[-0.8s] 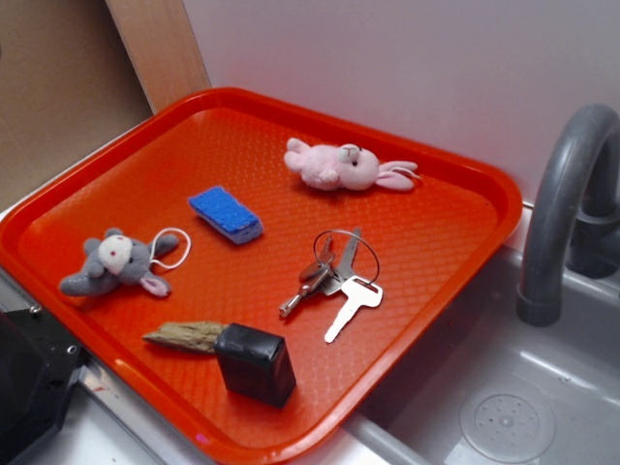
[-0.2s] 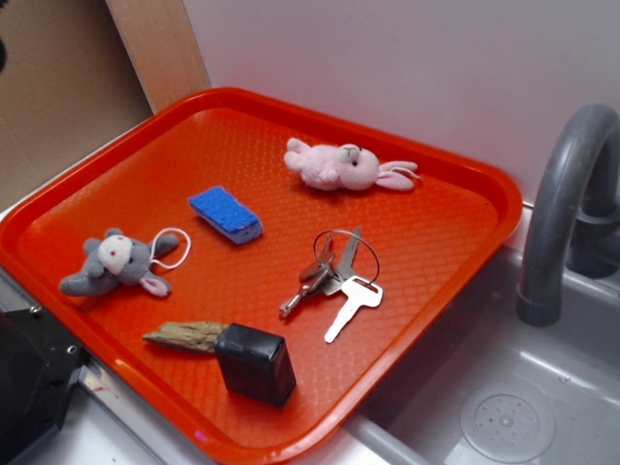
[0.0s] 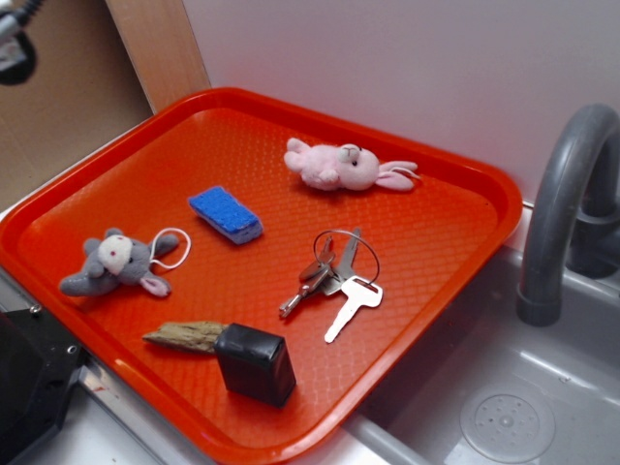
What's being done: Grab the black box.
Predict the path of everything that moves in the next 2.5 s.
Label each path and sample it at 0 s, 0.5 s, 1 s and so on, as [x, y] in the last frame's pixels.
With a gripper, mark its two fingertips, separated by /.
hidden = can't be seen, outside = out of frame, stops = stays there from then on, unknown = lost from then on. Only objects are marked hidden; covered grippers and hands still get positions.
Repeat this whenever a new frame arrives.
robot's right gripper: [2, 38]/[31, 68] [153, 52]/[146, 115] [233, 182]/[173, 259] [267, 305]/[207, 386] [283, 337]/[236, 422] [265, 349]/[236, 404]

